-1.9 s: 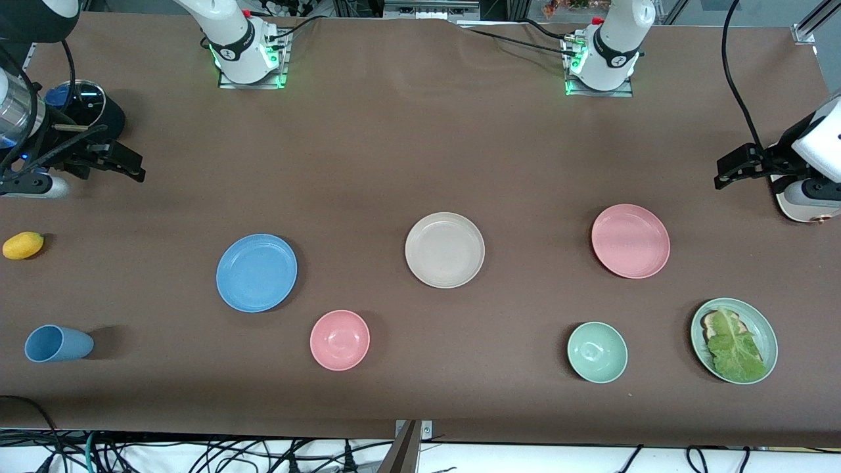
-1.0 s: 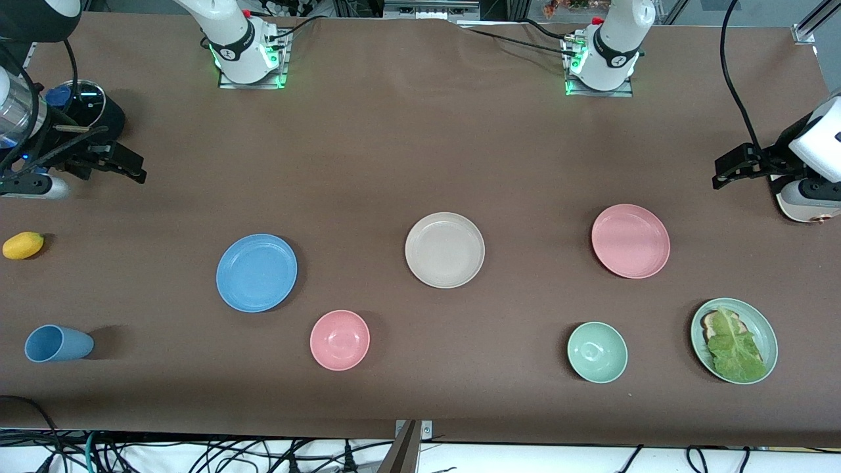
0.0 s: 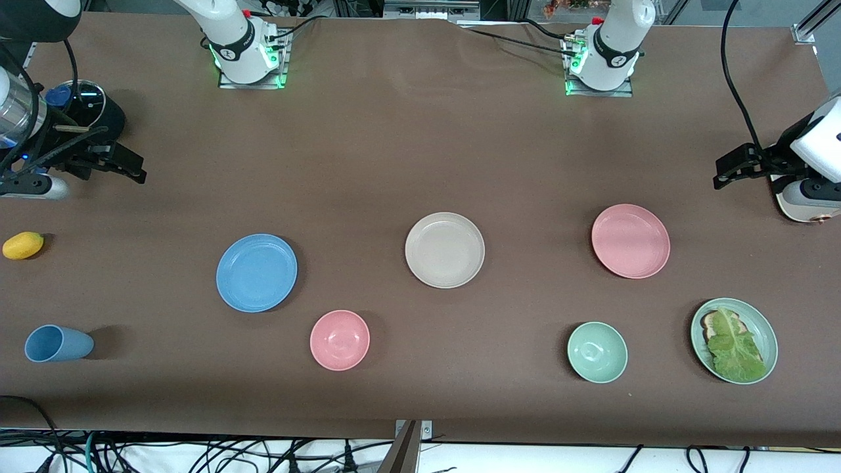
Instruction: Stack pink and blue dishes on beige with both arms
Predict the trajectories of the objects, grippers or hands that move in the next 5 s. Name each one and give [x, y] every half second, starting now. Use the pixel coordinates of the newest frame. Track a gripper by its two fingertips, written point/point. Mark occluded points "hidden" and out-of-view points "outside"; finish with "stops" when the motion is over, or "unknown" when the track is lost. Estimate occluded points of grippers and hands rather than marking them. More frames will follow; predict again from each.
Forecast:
robot's left gripper: [717, 184]/[772, 188] [717, 184]/[772, 188] [717, 184]/[772, 188] [717, 184]/[772, 188] [717, 184]/[771, 188] [714, 186]/[768, 190] [714, 186]/[768, 190] [714, 186]/[768, 190] [714, 186]/[768, 190] [711, 188]/[764, 192] [705, 195]/[757, 199]
robot's right gripper: [91, 176]/[141, 179] [91, 176]/[141, 179] [91, 176]/[141, 179] [91, 176]/[141, 179] [91, 176]/[141, 179] [91, 176]/[141, 179] [91, 176]/[141, 179] [90, 177]/[140, 180] [79, 191]/[129, 196] [80, 192]/[131, 196] [94, 190]/[145, 193]

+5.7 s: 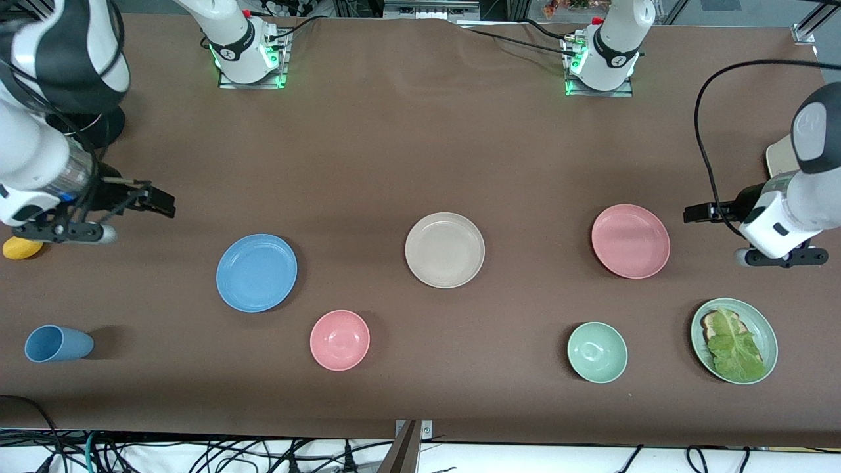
pink plate: [631, 240] [631, 240] [631, 240] [632, 240] [633, 238] [627, 238] [618, 239] [568, 240] [509, 246] [462, 252] [448, 252]
robot's left gripper: [687, 217]/[731, 216] [667, 250]/[706, 248] [665, 245]/[700, 246] [655, 237]/[685, 239] [664, 237]/[671, 237] [669, 232]/[672, 232] [672, 231]/[673, 231] [611, 231]/[613, 231] [546, 235]/[548, 234] [490, 239]/[491, 238] [482, 241]/[493, 238]
robot's right gripper: [125, 211]/[171, 214] [155, 240]/[196, 242] [180, 262]/[219, 264] [190, 268]/[225, 270] [198, 272]/[232, 274] stops

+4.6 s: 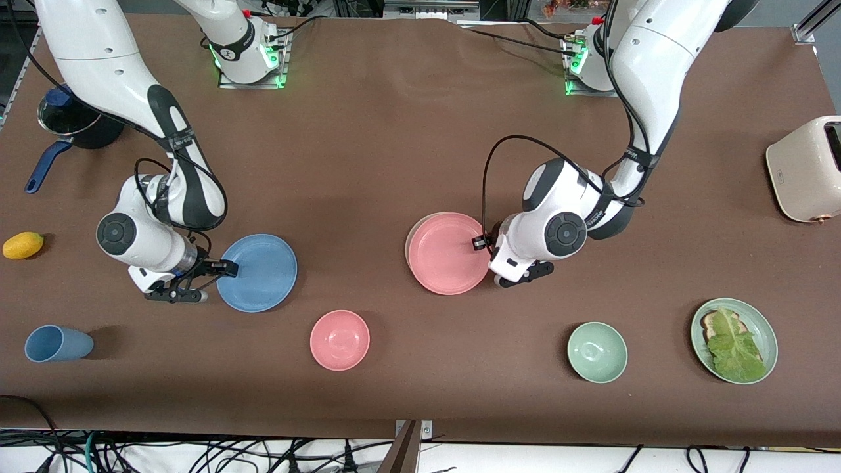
blue plate: [256, 273] [256, 273] [256, 273] [257, 274] [257, 275] [256, 277] [270, 277] [315, 271] [409, 245] [448, 229] [448, 231]
robot's left gripper: [485, 238]/[486, 237] [479, 243]/[497, 238] [483, 253]/[517, 243] [524, 258]/[558, 248] [589, 259]/[625, 252] [652, 240]/[693, 238] [697, 195]/[746, 191] [715, 172]/[764, 168] [726, 180]/[777, 176] [729, 189]/[780, 185] [727, 191]/[777, 187]
robot's right gripper: [204, 272]/[232, 274] [204, 272]/[232, 274] [206, 272]/[232, 274] [213, 273]/[231, 274] [221, 274]/[225, 274] [217, 276]/[220, 276] [213, 278]/[215, 278] [270, 271]/[272, 271] [372, 237]/[374, 237] [411, 218]/[413, 218] [413, 221]/[416, 221]

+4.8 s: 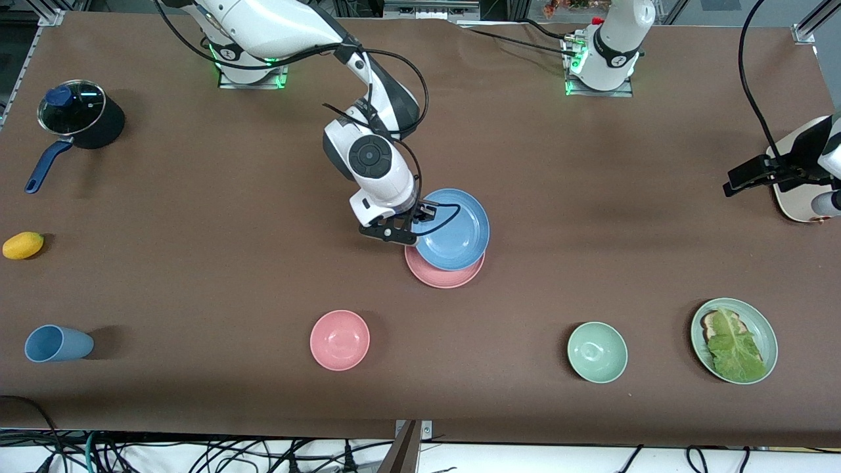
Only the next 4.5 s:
blue plate: [448, 230] [448, 234] [444, 241] stops
robot's right gripper: [413, 220]/[415, 220] [413, 224]/[415, 225] [408, 231]/[410, 231] [402, 236]/[413, 238] [372, 244]/[406, 251] [270, 257]/[311, 266] [196, 221]/[243, 226] [112, 173]/[161, 177] [110, 157]/[159, 159] [106, 156]/[155, 159]

